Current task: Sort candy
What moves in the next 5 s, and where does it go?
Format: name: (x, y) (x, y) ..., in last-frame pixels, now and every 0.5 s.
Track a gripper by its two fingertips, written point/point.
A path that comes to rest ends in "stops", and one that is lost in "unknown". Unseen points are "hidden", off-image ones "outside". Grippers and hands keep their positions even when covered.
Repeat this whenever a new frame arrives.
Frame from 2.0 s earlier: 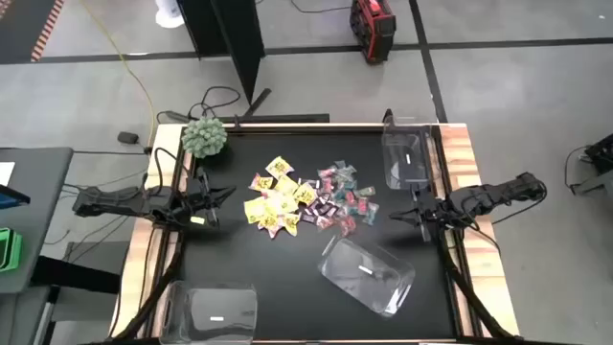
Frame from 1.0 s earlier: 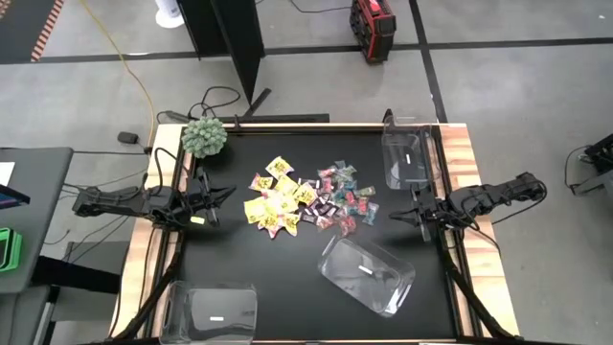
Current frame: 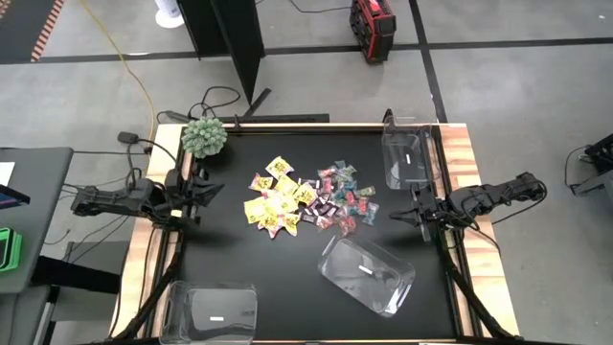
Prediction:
yellow candy packet: (256, 209) (256, 209) (256, 209) (256, 209) (257, 210) (257, 211) (251, 211) (230, 274) (235, 303) (241, 311) (242, 311)
robot's left gripper: (223, 184)/(223, 184) (247, 178)/(248, 181) (255, 187)/(257, 194) (249, 202)/(252, 214) (254, 208)/(256, 221) (252, 208)/(253, 211) (249, 213)/(249, 214) (221, 280)/(220, 281) (230, 309)/(229, 313) (231, 295)/(229, 310) (246, 295)/(244, 302)
robot's right gripper: (390, 217)/(390, 217) (390, 216)/(390, 216) (400, 205)/(400, 205) (417, 169)/(417, 169) (408, 168)/(408, 168) (405, 171)/(405, 171) (405, 171)/(405, 171) (400, 175)/(400, 175) stops

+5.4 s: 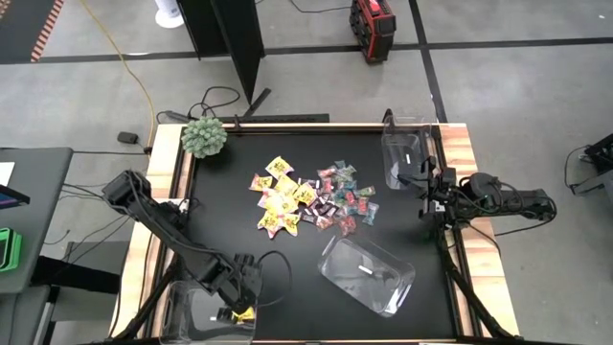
clear plastic container: (210, 313) (216, 303) (223, 266) stops
yellow candy packet: (243, 311) hidden hidden hidden (249, 248) (249, 248) (249, 248) (249, 248) (249, 248) (249, 248) hidden
yellow candy packet: (262, 183) (262, 183) (262, 183) (262, 183) (262, 183) (262, 183) hidden hidden hidden (246, 245) hidden
robot's left gripper: (249, 294)/(248, 296) (249, 261)/(249, 265) (244, 224)/(245, 228) (250, 232)/(250, 236) (256, 168)/(259, 179) (263, 172)/(264, 184) (262, 176)/(263, 188) (257, 176)/(257, 179) (256, 175)/(256, 176) (242, 230)/(242, 231) (242, 248)/(241, 253)
robot's right gripper: (399, 177)/(399, 177) (399, 177)/(399, 177) (399, 177)/(399, 177) (397, 179)/(397, 179) (398, 177)/(398, 177) (399, 176)/(399, 176) (399, 176)/(399, 176) (399, 176)/(399, 176) (397, 178)/(397, 178) (397, 179)/(397, 176) (377, 184)/(380, 169)

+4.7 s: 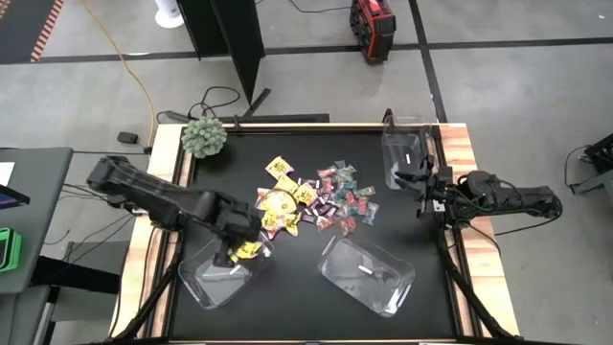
robot's left gripper: (241, 244)/(241, 245) (241, 244)/(238, 258) (247, 231)/(245, 252) (247, 193)/(249, 214) (249, 163)/(253, 183) (251, 152)/(256, 172) stops
robot's right gripper: (395, 180)/(396, 172) (367, 181)/(371, 164) (352, 170)/(353, 156) (362, 187)/(362, 176) (364, 196)/(364, 185) (363, 191)/(363, 184) (365, 186)/(365, 186) (401, 147)/(401, 146) (414, 152)/(421, 145) (377, 173)/(380, 159) (375, 214)/(376, 203)

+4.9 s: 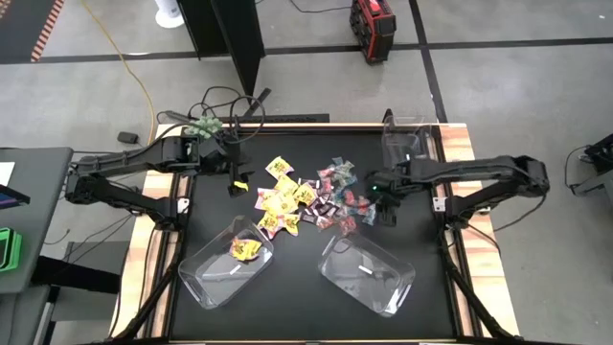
robot's left gripper: (248, 153)/(253, 172) (248, 153)/(253, 172) (248, 153)/(254, 172) (248, 152)/(254, 172) (248, 152)/(254, 172) (248, 152)/(254, 172) (248, 153)/(254, 172) (248, 153)/(255, 172) (250, 161)/(255, 179) (254, 163)/(260, 181) (269, 169)/(274, 189)
robot's right gripper: (375, 210)/(375, 199) (374, 213)/(376, 201) (371, 220)/(371, 206) (374, 222)/(371, 208) (372, 218)/(371, 212) (372, 211)/(372, 210) (390, 164)/(390, 164) (407, 152)/(417, 145) (372, 191)/(373, 174) (365, 209)/(364, 193) (363, 210)/(362, 197)

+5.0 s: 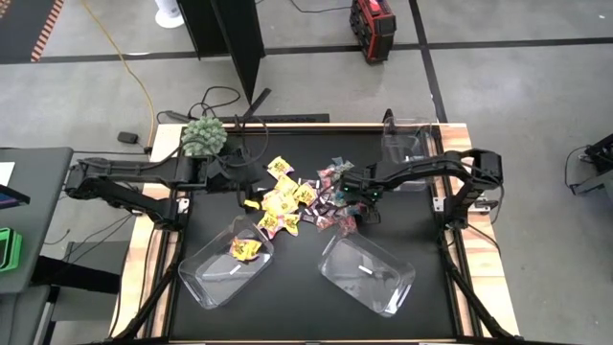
robot's left gripper: (269, 169)/(274, 189) (266, 166)/(272, 184) (273, 159)/(278, 174) (276, 145)/(281, 157) (276, 158)/(280, 168) (278, 158)/(279, 160) (277, 157)/(279, 162) (275, 160)/(278, 170) (282, 163)/(284, 170) (284, 168)/(284, 168) (287, 159)/(287, 159)
robot's right gripper: (363, 210)/(362, 197) (364, 194)/(364, 193) (396, 158)/(396, 158) (406, 158)/(414, 151) (398, 162)/(411, 149) (391, 163)/(403, 149) (388, 163)/(400, 150) stops

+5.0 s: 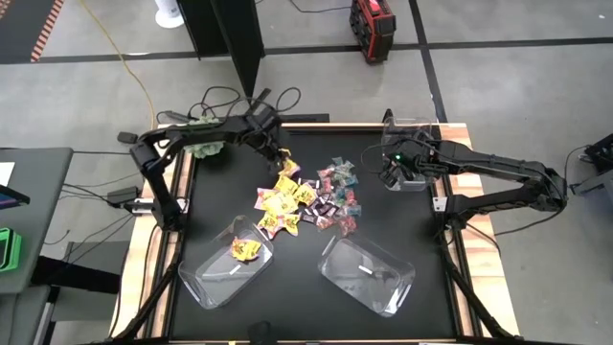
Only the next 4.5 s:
yellow candy packet: (287, 167) (280, 152) (255, 204) (240, 236) (240, 237) (242, 238) stops
robot's left gripper: (287, 159)/(287, 159) (276, 148)/(276, 148) (250, 208)/(250, 208) (241, 227)/(241, 228) (242, 223)/(239, 236) (243, 221)/(240, 236) (246, 219)/(246, 237) (246, 231)/(242, 250) stops
robot's right gripper: (384, 162)/(396, 148) (377, 162)/(388, 147) (359, 174)/(365, 156) (351, 193)/(353, 176) (340, 175)/(343, 159) (337, 175)/(340, 160) (337, 170)/(342, 156) stops

